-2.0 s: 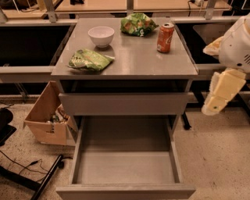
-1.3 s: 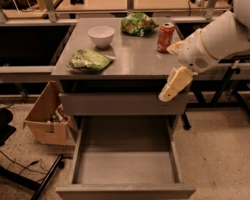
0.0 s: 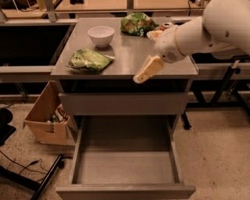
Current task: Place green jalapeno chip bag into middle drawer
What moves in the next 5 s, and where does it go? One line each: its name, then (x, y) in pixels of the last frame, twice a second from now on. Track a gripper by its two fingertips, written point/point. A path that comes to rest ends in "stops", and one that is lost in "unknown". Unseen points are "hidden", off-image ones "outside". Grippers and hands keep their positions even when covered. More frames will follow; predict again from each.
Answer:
green jalapeno chip bag: (89, 60) (89, 60) (89, 60) (88, 59) (86, 59) (85, 63) stops
robot gripper: (136, 80)/(148, 34) (119, 71)/(131, 32) (105, 71)/(118, 38) (94, 69)/(105, 43) (88, 62)/(91, 50) (89, 58)/(89, 54) (89, 57)/(89, 54) (89, 55)/(89, 52) (87, 47)/(87, 45) (84, 52)/(87, 34) (87, 63)/(91, 38)

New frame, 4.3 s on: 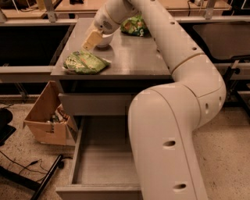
green jalapeno chip bag: (85, 63) (85, 63) (85, 63) (84, 63) (79, 64) (78, 64) (77, 64) (89, 54) (104, 50) (123, 74) (139, 107)
robot gripper: (84, 48)/(86, 36) (86, 60)/(90, 36) (90, 70)/(94, 44) (92, 76)/(95, 53) (89, 74)/(91, 64) (89, 73)/(90, 66) (89, 72)/(90, 66) (101, 63)/(101, 58) (115, 61)/(116, 56) (132, 87)/(133, 81) (143, 120)/(144, 114)

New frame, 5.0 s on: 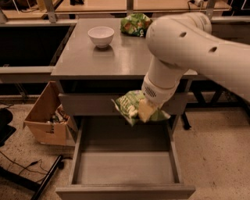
green jalapeno chip bag: (139, 107) (139, 121) (140, 134) (139, 143) (135, 142) (131, 141) (129, 141) (128, 143) (126, 148) (125, 151) (125, 151)
robot gripper: (143, 120)/(144, 114) (144, 133)/(144, 127) (144, 145)/(144, 139) (143, 153)/(143, 147) (138, 151)/(138, 146) (134, 150)/(134, 145) (132, 150)/(132, 143) (131, 152)/(132, 141) (127, 155)/(132, 139) (123, 160)/(130, 140) (119, 167)/(127, 143)

